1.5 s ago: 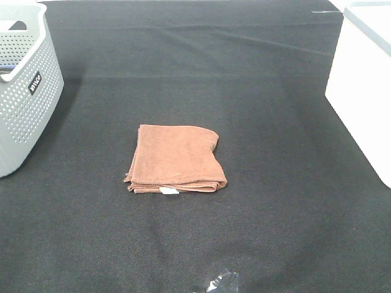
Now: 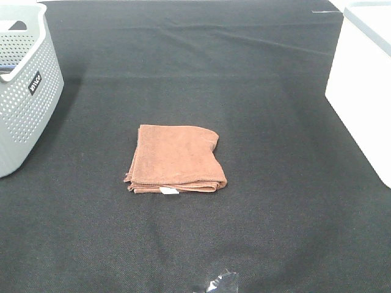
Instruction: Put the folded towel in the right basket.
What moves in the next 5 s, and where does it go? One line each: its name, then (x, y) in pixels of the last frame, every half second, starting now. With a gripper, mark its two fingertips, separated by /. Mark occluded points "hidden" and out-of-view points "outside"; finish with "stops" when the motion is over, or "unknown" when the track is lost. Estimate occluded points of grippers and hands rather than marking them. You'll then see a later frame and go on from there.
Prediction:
black robot gripper: outside outside outside outside outside outside outside (243, 68)/(295, 97) (224, 122)/(267, 144) (212, 137)/(250, 160) (209, 136)/(246, 160)

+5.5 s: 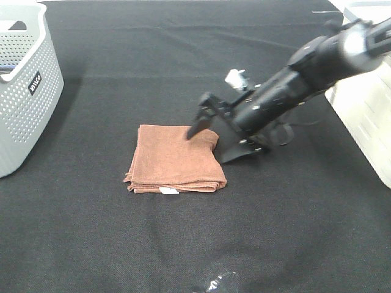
folded brown towel: (175, 159) (168, 159) (166, 159) (167, 159) (215, 80) (346, 17) hidden hidden hidden hidden hidden
black robot gripper: (187, 137)/(221, 161) (166, 153)/(192, 165) (172, 161)/(181, 167) (175, 159)/(183, 165) (215, 64)/(223, 70) outside outside outside outside outside outside

